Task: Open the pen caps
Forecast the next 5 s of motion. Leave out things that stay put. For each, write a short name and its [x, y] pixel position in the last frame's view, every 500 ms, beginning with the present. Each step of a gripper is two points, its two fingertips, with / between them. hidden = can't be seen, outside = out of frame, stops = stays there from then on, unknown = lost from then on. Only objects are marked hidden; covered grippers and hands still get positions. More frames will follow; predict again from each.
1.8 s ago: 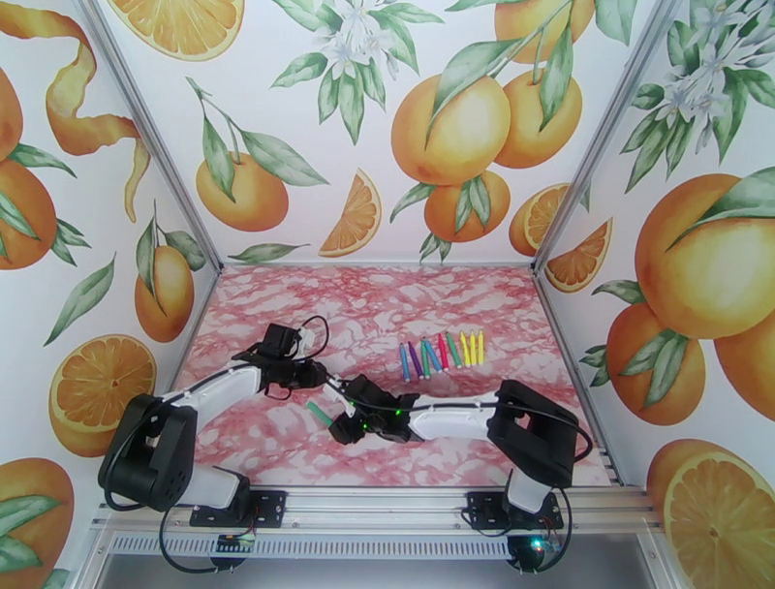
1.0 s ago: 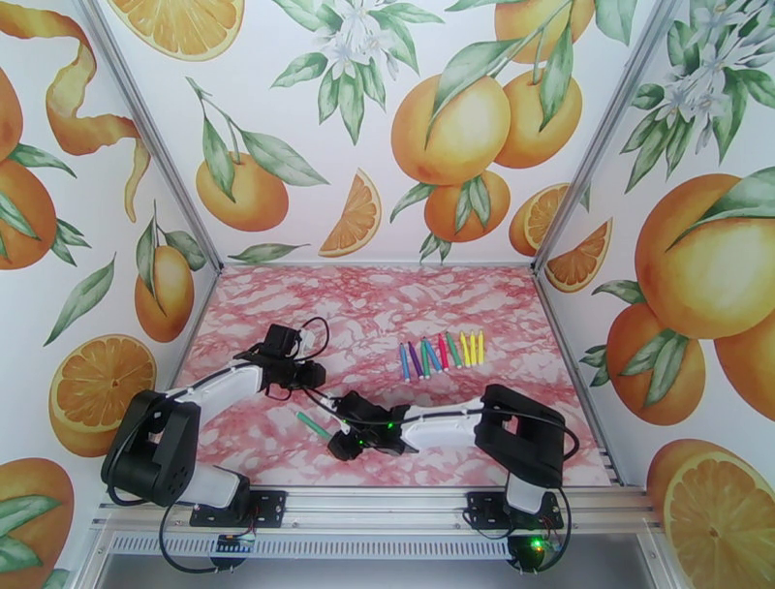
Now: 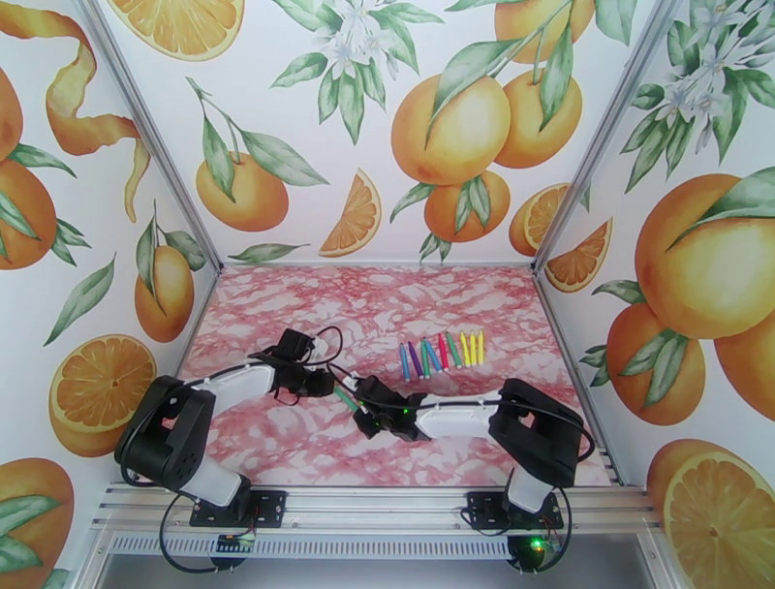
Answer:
green highlighter pen: [346, 400] [350, 397] [354, 394] [357, 391] [360, 391] [362, 391] [362, 391] [362, 390] [365, 389] stops
clear pen cap: [333, 385] [338, 391] [343, 398] [348, 404] [354, 406] [360, 407] [360, 407] [360, 407] hidden hidden [360, 368]
left gripper: [333, 383]/[332, 389] [337, 385]/[336, 391] [342, 388]/[341, 394] [346, 390]/[345, 396] [346, 379]/[346, 385] [347, 359]/[346, 365] [326, 350]/[325, 356] [313, 347]/[313, 353] [315, 349]/[315, 355] [324, 348]/[324, 354] [340, 345]/[340, 351]
right gripper: [355, 416]/[361, 411] [358, 406]/[364, 401] [362, 396]/[367, 391] [366, 385]/[369, 381] [366, 381]/[369, 376] [364, 381]/[369, 374] [358, 391]/[368, 387] [355, 397]/[366, 394] [359, 395]/[367, 392] [364, 392]/[372, 388] [364, 387]/[371, 383]

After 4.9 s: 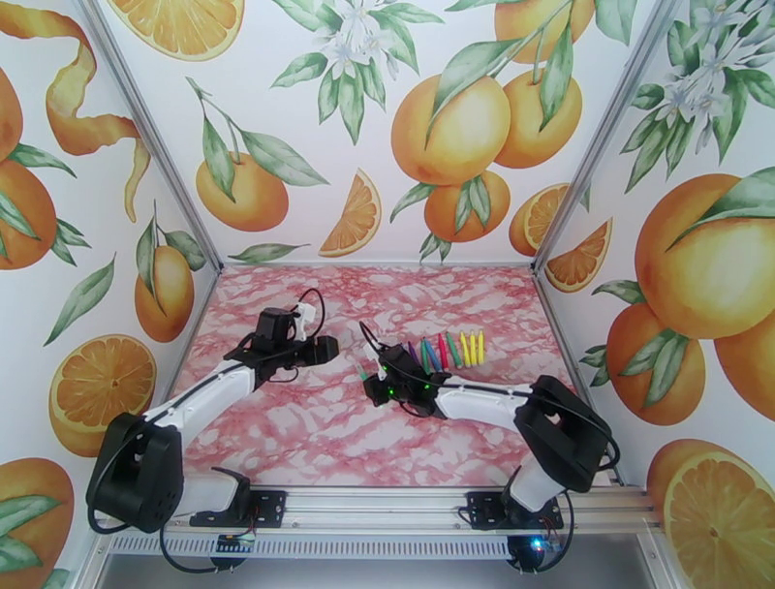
green highlighter pen: [368, 387] [366, 383] [364, 379] [365, 378] [367, 374] [368, 374] [369, 373] [374, 377] [380, 378] [386, 365] [385, 358]
clear pen cap: [361, 368] [359, 364] [357, 360] [358, 357] [360, 353] [359, 352] [358, 350] [346, 335] [334, 320] [332, 321] hidden
left gripper: [338, 345]/[338, 351] [349, 344]/[349, 351] [360, 343]/[360, 351] [362, 345]/[362, 353] [364, 341]/[364, 348] [364, 341]/[364, 348] [364, 342]/[364, 349] [352, 328]/[352, 335] [338, 316]/[338, 322] [334, 323]/[334, 329] [328, 349]/[327, 354]
right gripper: [364, 388]/[372, 384] [363, 383]/[370, 380] [361, 378]/[368, 376] [360, 377]/[368, 374] [360, 377]/[369, 373] [362, 377]/[373, 372] [364, 377]/[376, 371] [372, 383]/[386, 377] [381, 386]/[393, 381] [382, 375]/[393, 370] [380, 371]/[391, 366]

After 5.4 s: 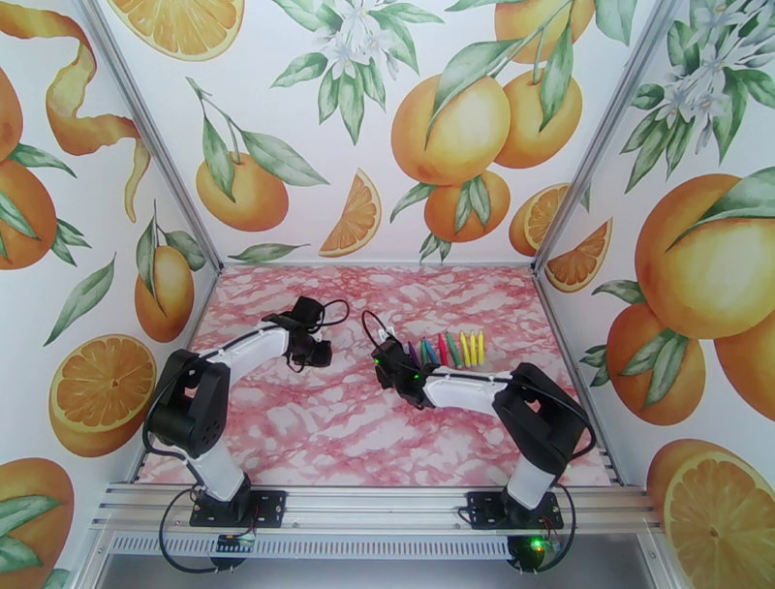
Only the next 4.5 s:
left gripper: [329, 358]/[328, 362] [331, 364]/[329, 368] [332, 365]/[329, 370] [334, 362]/[332, 371] [338, 348]/[334, 358] [299, 328]/[324, 327] [256, 330]/[298, 330] [248, 329]/[295, 332] stops
right gripper: [384, 374]/[394, 371] [386, 377]/[396, 373] [386, 377]/[396, 373] [384, 377]/[401, 372] [379, 359]/[402, 354] [408, 336]/[448, 332] [455, 337]/[503, 338] [467, 338]/[515, 343] stops

